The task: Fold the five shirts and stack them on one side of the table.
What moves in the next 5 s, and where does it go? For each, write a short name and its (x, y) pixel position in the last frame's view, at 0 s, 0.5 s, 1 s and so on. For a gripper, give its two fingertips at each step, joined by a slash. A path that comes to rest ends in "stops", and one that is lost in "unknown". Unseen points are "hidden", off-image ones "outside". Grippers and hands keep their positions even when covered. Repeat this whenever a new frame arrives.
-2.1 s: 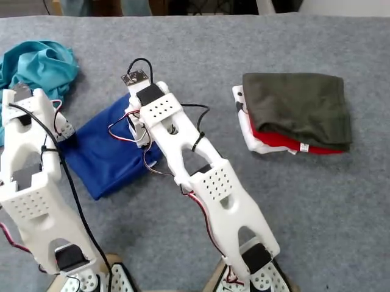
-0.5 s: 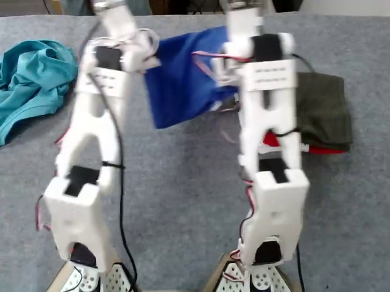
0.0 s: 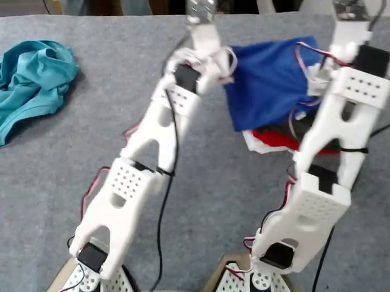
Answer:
blue folded shirt: (277, 83) (292, 98) (294, 102) stops
teal shirt: (32, 85) (32, 85) (32, 85) (32, 85) (32, 86) (33, 87) (33, 85) (33, 78) (56, 94) (84, 116) (113, 137)
left gripper: (231, 79)/(227, 80) (252, 101)/(245, 100) (207, 83)/(195, 82) (159, 80)/(146, 79) (107, 101)/(98, 102) (55, 122)/(50, 124) (19, 126)/(16, 129) (6, 104)/(3, 107) (34, 100)/(26, 104) (72, 102)/(59, 105) (111, 104)/(91, 107)
right gripper: (317, 88)/(321, 89) (333, 108)/(339, 109) (330, 95)/(341, 97) (319, 89)/(334, 92) (298, 96)/(312, 98) (276, 103)/(291, 105) (263, 109)/(277, 110) (261, 113)/(276, 114) (252, 118)/(267, 117) (242, 122)/(256, 119) (231, 126)/(246, 121)

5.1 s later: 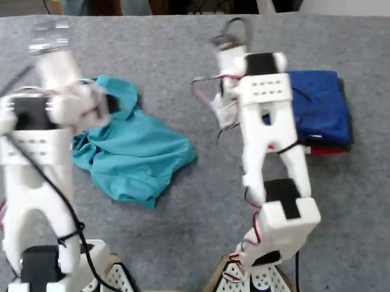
teal shirt: (118, 141) (118, 141) (119, 137) (132, 128) stops
left gripper: (118, 104)/(97, 108) (19, 154)/(1, 165) outside (15, 167)/(2, 179) (15, 168)/(2, 179) (15, 176)/(2, 187) stops
right gripper: (229, 127)/(244, 122) (170, 165)/(183, 156) (177, 141)/(180, 138) (196, 109)/(200, 108) (196, 105)/(206, 100) (194, 99)/(211, 93) (187, 136)/(203, 129) (180, 173)/(195, 165) (178, 190)/(190, 182) (180, 192)/(188, 186) (179, 192)/(182, 190)

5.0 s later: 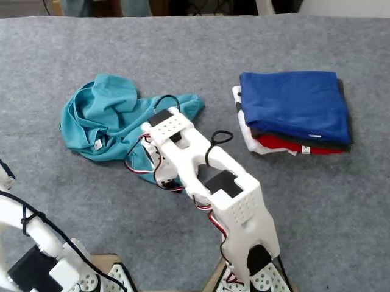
teal shirt: (132, 128) (132, 127) (135, 115) (137, 110) (135, 114) (133, 117) (133, 117) (133, 117) (129, 119) (108, 132) (93, 157)
left gripper: (15, 178)/(2, 189) (15, 178)/(2, 189) (39, 165)/(22, 173) (69, 151)/(48, 157) (93, 143)/(71, 148) (110, 136)/(89, 140) (102, 135)/(87, 138) (94, 134)/(85, 137) (76, 137)/(72, 139) (26, 159)/(22, 162) (12, 203)/(7, 207)
right gripper: (179, 192)/(182, 190) (183, 174)/(187, 172) (196, 106)/(199, 104) (202, 76)/(206, 75) (202, 89)/(206, 88) (202, 100)/(205, 98) (202, 100)/(205, 98) (202, 100)/(205, 98) (200, 101)/(204, 99) (188, 111)/(192, 109) (177, 152)/(180, 150)

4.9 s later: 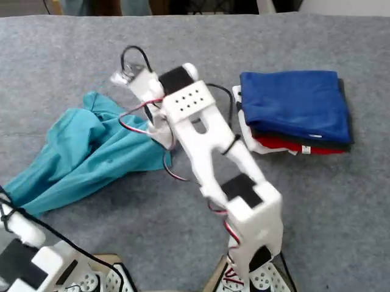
teal shirt: (90, 155) (105, 164) (106, 164) (106, 164) (101, 141) (88, 91) (75, 49) (74, 44) (80, 44) (89, 67) (95, 83)
left gripper: (9, 201)/(5, 204) (25, 210)/(12, 221) (38, 216)/(26, 224) (42, 217)/(38, 222) (23, 167)/(19, 170) (5, 117)/(1, 120) outside outside outside outside outside
right gripper: (169, 145)/(173, 143) (205, 181)/(209, 178) (209, 185)/(212, 182) (209, 185)/(213, 182) (195, 117)/(199, 115) (178, 30)/(182, 29) (173, 1)/(177, 0) outside outside outside outside

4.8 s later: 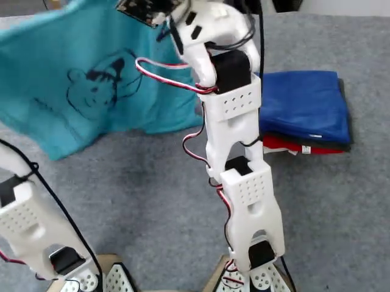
teal shirt: (94, 76) (96, 94) (73, 156) (73, 172) (82, 170) (93, 163) (109, 151) (118, 144) stops
left gripper: outside outside outside outside outside outside (32, 172)/(28, 173) (39, 169)/(36, 171) stops
right gripper: outside (137, 2)/(142, 0) (212, 2)/(230, 0) (158, 59)/(177, 50) (158, 81)/(172, 73) (171, 94)/(179, 90) (189, 101)/(193, 100) (198, 94)/(209, 92) (169, 92)/(184, 87) (150, 109)/(164, 103) (143, 120)/(156, 113)

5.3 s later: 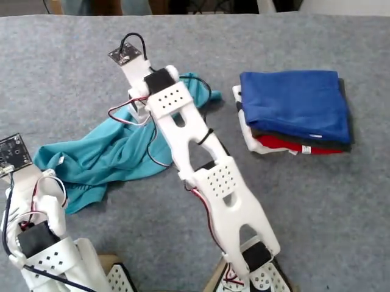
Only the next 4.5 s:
teal shirt: (119, 144) (119, 144) (119, 145) (119, 143) (117, 140) (119, 130) (121, 144) (130, 146) (132, 148) (133, 147)
right gripper: (147, 116)/(159, 109) (152, 125)/(158, 122) (151, 129)/(155, 127) (154, 117)/(158, 115) (160, 94)/(163, 91) (172, 54)/(175, 51) (191, 127)/(195, 124) (211, 186)/(215, 184) (212, 201)/(218, 197) (212, 184)/(220, 180)

